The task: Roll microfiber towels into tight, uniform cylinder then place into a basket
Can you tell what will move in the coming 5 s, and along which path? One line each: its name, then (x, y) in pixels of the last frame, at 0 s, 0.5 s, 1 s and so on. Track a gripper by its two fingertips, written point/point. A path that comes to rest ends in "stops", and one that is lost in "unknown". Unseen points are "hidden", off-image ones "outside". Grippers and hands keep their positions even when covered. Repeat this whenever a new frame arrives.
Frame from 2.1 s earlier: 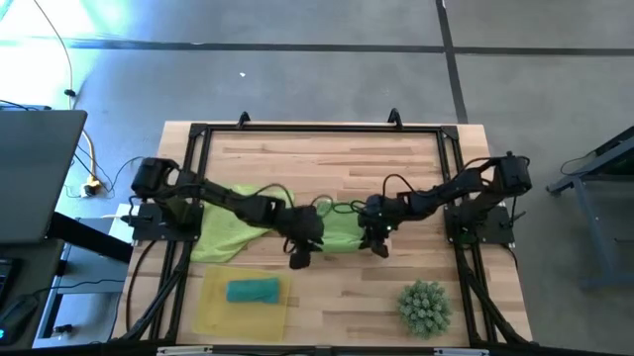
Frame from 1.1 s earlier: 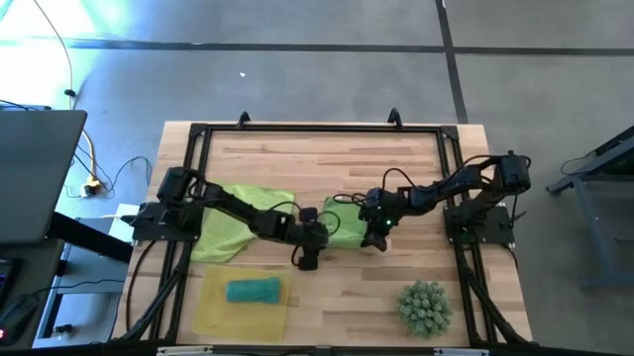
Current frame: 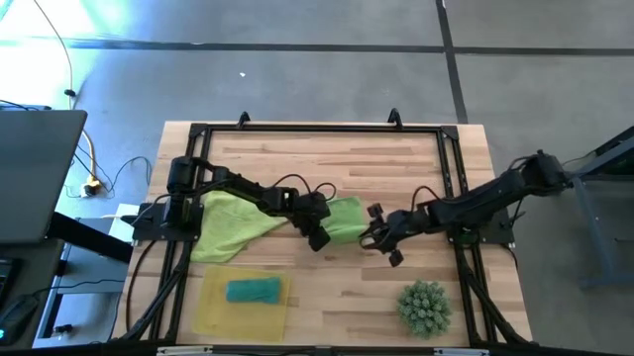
green microfiber towel: (341, 222) (341, 222) (341, 222) (342, 224) (344, 225) (342, 232) (339, 239) (336, 243) stops
robot's left gripper: (323, 242)/(324, 243) (324, 242)/(324, 243) (320, 236)/(322, 241) (328, 235)/(327, 243) (331, 233)/(331, 244) (329, 245)/(330, 250) (326, 259)/(326, 259) (318, 259)/(318, 259) stops
robot's right gripper: (363, 245)/(359, 237) (362, 239)/(359, 227) (362, 237)/(362, 233) (363, 241)/(363, 240) (365, 242)/(365, 242) (365, 243)/(365, 242) (365, 245)/(364, 243) (372, 253)/(366, 244) (361, 261)/(356, 253) (357, 254)/(354, 246) (358, 252)/(357, 248)

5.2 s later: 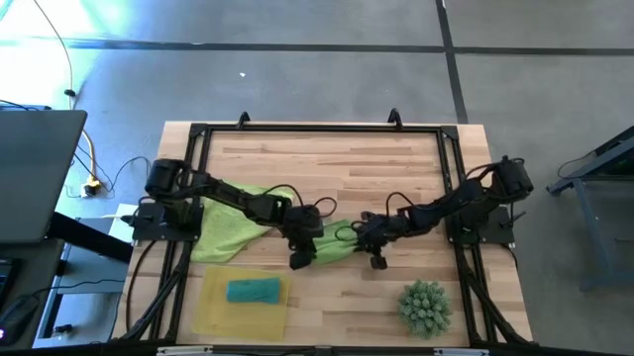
robot's left gripper: (315, 254)/(315, 259) (318, 251)/(317, 259) (326, 247)/(324, 258) (326, 236)/(325, 246) (326, 249)/(324, 259) (326, 239)/(325, 249) (325, 251)/(325, 252) stops

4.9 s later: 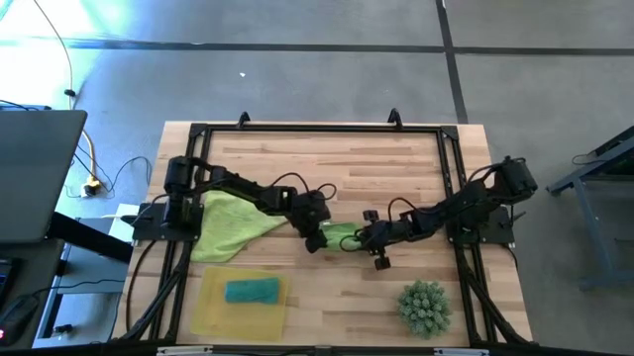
robot's left gripper: (324, 246)/(325, 248) (322, 253)/(320, 258) (329, 241)/(327, 250) (327, 230)/(325, 241) (324, 238)/(325, 248) (323, 245)/(323, 246) (323, 245)/(324, 246) (323, 248)/(324, 250) (319, 245)/(319, 252) (334, 235)/(333, 243) (342, 241)/(341, 249)

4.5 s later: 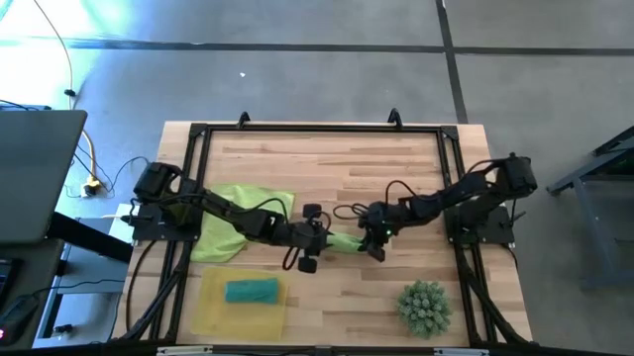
green microfiber towel: (343, 242) (345, 243) (346, 243) (346, 243) (346, 243) (344, 243) (334, 253) (301, 269) (261, 300) (245, 316) (241, 325)
robot's left gripper: (334, 235)/(333, 243) (342, 241)/(341, 249) (345, 240)/(345, 247) (349, 251)/(348, 257) (347, 241)/(345, 252) (342, 240)/(343, 245) (333, 251)/(333, 252) (300, 266)/(300, 266) (260, 295)/(260, 296) (249, 317)/(249, 318) (251, 324)/(251, 326)
robot's right gripper: (362, 250)/(362, 249) (361, 248)/(361, 248) (360, 248)/(361, 247) (361, 248)/(361, 247) (361, 248)/(361, 247) (362, 251)/(362, 247) (378, 250)/(376, 243) (378, 244)/(377, 236) (374, 240)/(374, 232) stops

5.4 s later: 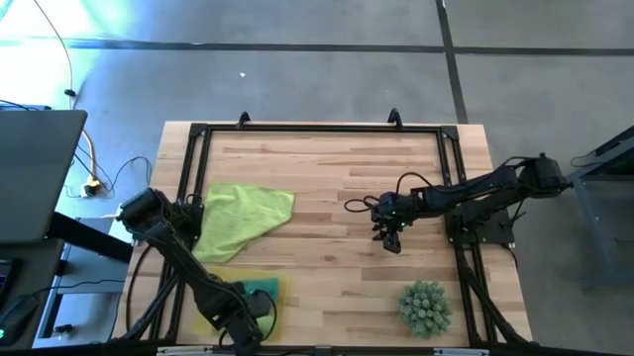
pale lime microfiber towel: (238, 219) (238, 219) (238, 219) (238, 219) (258, 220) (279, 221) (295, 222) (296, 221) (302, 221) (308, 221) (312, 221)
robot's left gripper: (248, 323)/(249, 329) (238, 325)/(239, 336) (272, 232)/(276, 242) (275, 194)/(281, 200) (271, 201)/(276, 208) (303, 211)/(309, 216) (350, 232)/(353, 239) (316, 220)/(320, 226) (300, 224)/(305, 228) (322, 226)/(327, 231) (345, 217)/(348, 223)

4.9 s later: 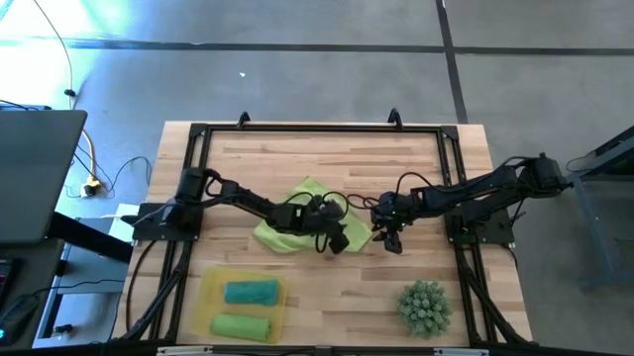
pale lime microfiber towel: (312, 221) (312, 221) (312, 221) (312, 221) (314, 221) (316, 221) (318, 221) (320, 221) (322, 223) (323, 226) (331, 230)
robot's left gripper: (343, 219)/(346, 225) (337, 213)/(338, 220) (293, 206)/(294, 213) (287, 215)/(288, 222) (291, 219)/(292, 225) (294, 218)/(296, 224) (297, 217)/(298, 223) (305, 214)/(307, 220) (329, 208)/(329, 215) (348, 214)/(345, 221) (348, 217)/(345, 224)
robot's right gripper: (372, 240)/(372, 232) (372, 240)/(371, 232) (370, 240)/(369, 232) (359, 240)/(359, 233) (370, 225)/(375, 221) (370, 230)/(375, 225) (370, 230)/(372, 227) (374, 225)/(374, 225) (365, 216)/(365, 216) (361, 215)/(361, 215) (360, 200)/(360, 200)

